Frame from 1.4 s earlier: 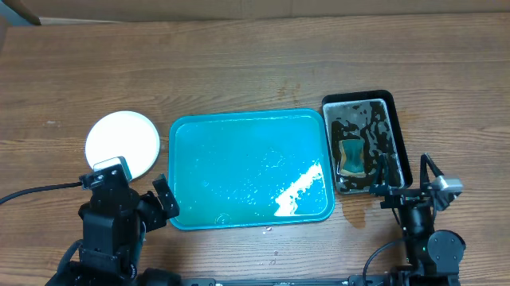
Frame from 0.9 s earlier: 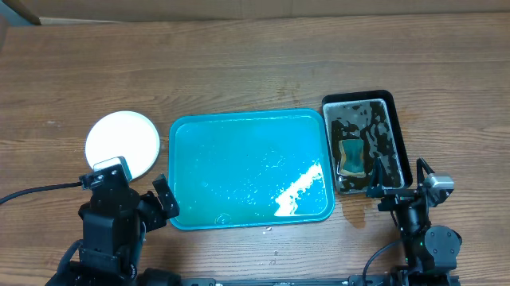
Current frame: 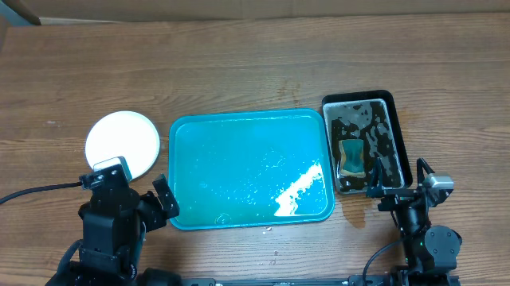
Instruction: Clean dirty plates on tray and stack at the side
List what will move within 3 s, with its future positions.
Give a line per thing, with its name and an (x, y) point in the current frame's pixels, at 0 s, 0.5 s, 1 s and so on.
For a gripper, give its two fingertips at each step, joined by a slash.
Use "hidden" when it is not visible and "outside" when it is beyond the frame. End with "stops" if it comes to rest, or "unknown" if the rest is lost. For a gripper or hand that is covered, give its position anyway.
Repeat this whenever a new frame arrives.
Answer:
robot's left gripper: (115, 195)/(163, 178) (120, 180)/(166, 167) (143, 167)/(185, 165) (146, 170)/(186, 167) stops

